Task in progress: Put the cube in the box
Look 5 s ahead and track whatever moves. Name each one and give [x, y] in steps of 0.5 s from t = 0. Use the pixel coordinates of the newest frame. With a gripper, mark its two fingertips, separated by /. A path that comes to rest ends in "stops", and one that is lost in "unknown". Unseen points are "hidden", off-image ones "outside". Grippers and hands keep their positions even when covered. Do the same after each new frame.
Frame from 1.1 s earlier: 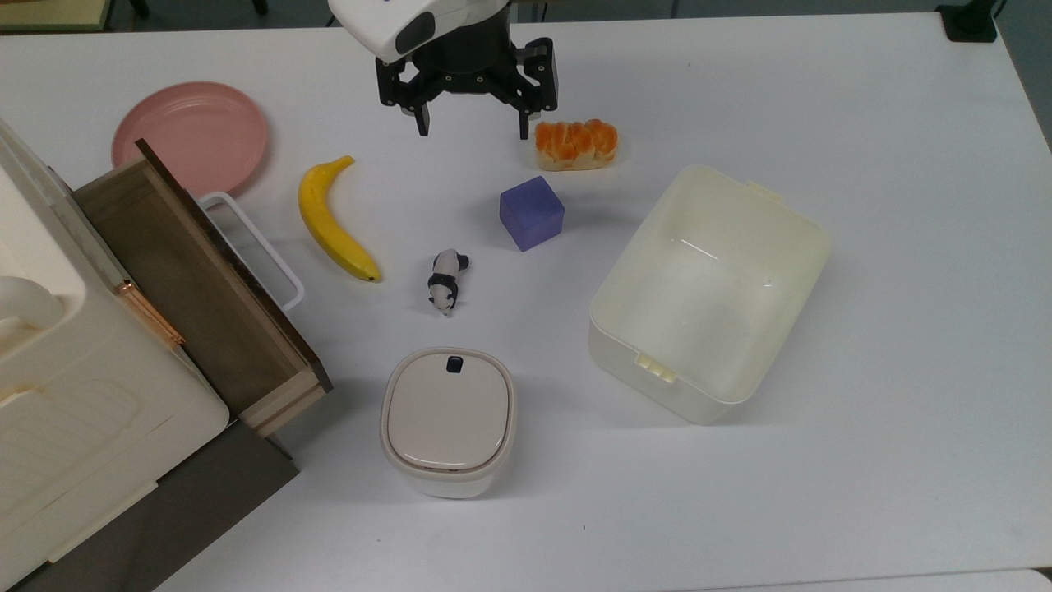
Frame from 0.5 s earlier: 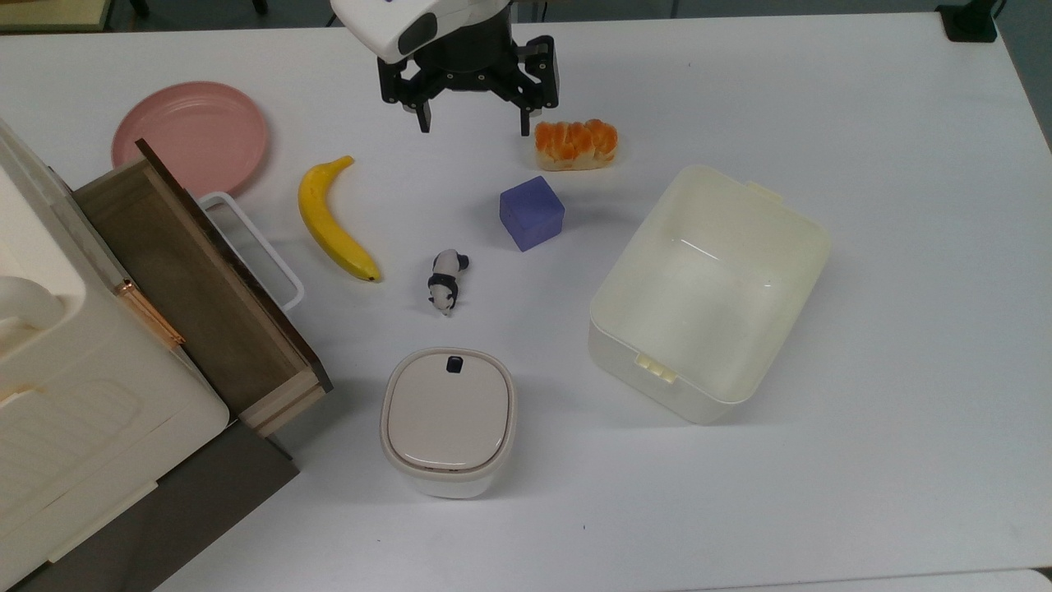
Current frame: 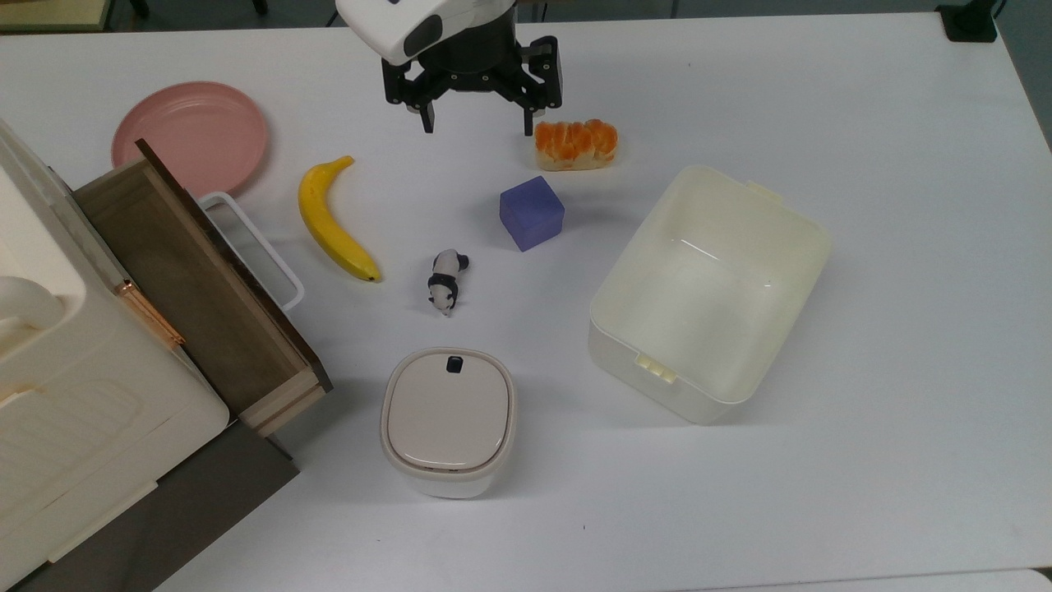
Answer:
purple cube: [531, 214] [531, 214] [531, 214] [531, 214] [531, 214] [531, 214] [531, 214] [531, 214] [530, 215] [528, 208] [570, 173]
black robot gripper: [429, 132]/[529, 135] [435, 132]/[533, 130] [436, 131]/[535, 125] [447, 142]/[540, 123] [477, 147]/[559, 111] [487, 156]/[563, 117] [513, 180]/[583, 141] [499, 194]/[569, 157] [492, 211]/[555, 178] [504, 209]/[555, 185] [540, 173]/[596, 146]

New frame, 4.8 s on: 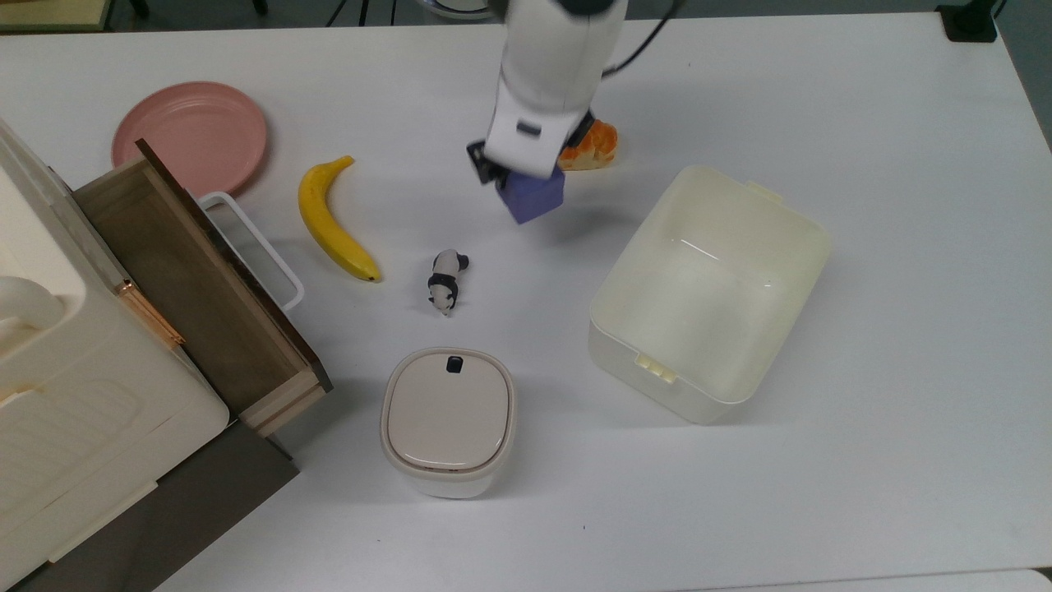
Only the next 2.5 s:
purple cube: [529, 186] [612, 159] [703, 226] [675, 315] [702, 340] [705, 342]
black robot gripper: [501, 186]/[556, 163] [580, 159]/[639, 128] [670, 226]/[736, 203] [661, 232]/[743, 216] [554, 176]/[642, 175] [453, 145]/[546, 155]

